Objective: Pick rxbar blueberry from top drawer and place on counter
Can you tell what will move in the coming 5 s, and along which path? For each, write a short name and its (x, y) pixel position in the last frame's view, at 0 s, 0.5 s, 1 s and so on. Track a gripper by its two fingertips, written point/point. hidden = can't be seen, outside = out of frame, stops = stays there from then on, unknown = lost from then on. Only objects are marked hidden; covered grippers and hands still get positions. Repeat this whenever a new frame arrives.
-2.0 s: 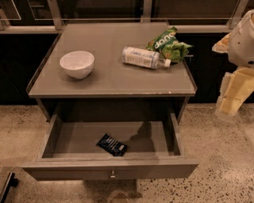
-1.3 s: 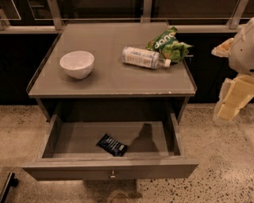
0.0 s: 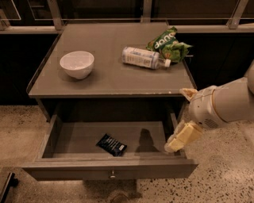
robot gripper with yellow fingers: (167, 149)/(180, 91) (161, 153)/(180, 99) (149, 156)/(169, 109) (145, 153)/(168, 109) (140, 150)/(166, 108) (135, 147)/(162, 108) (125, 146)/(153, 110) (115, 147)/(142, 111) (111, 147)/(138, 112) (109, 146)/(137, 113) (104, 148)/(131, 114)

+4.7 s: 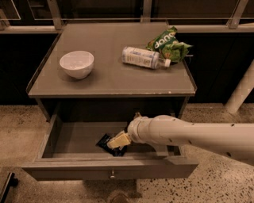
dark blue rxbar wrapper: (112, 145) (112, 145) (112, 145) (112, 145) (112, 145) (112, 145) (112, 145) (112, 145) (111, 146) (109, 146) (113, 138)
robot gripper with yellow fingers: (108, 146)/(137, 113) (102, 149)/(129, 115) (95, 152)/(121, 117) (94, 154)/(120, 121) (93, 156)/(118, 125) (93, 157)/(117, 127) (94, 155)/(113, 129) (95, 152)/(110, 132) (95, 151)/(107, 135) (95, 150)/(102, 138) (99, 141)/(106, 129)

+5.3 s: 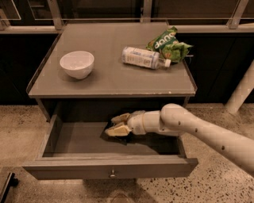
dark blue rxbar wrapper: (119, 132) (122, 131) (125, 130) (125, 131) (127, 133) (129, 130) (129, 121) (127, 104) (124, 89) (121, 78) (121, 74)
robot gripper with yellow fingers: (106, 132)/(112, 120) (109, 132)/(114, 120) (112, 132)/(117, 120) (112, 133)/(117, 120) (112, 134)/(118, 120) (113, 131)/(119, 116) (112, 123)/(118, 107) (110, 107)/(115, 91) (108, 93)/(112, 78) (107, 82)/(109, 68) (108, 77)/(110, 63)

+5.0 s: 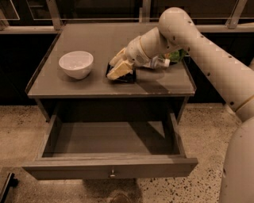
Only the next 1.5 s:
robot gripper with yellow fingers: (108, 77)/(110, 63) (108, 75)/(110, 62) (108, 78)/(113, 55) (109, 82)/(115, 50)

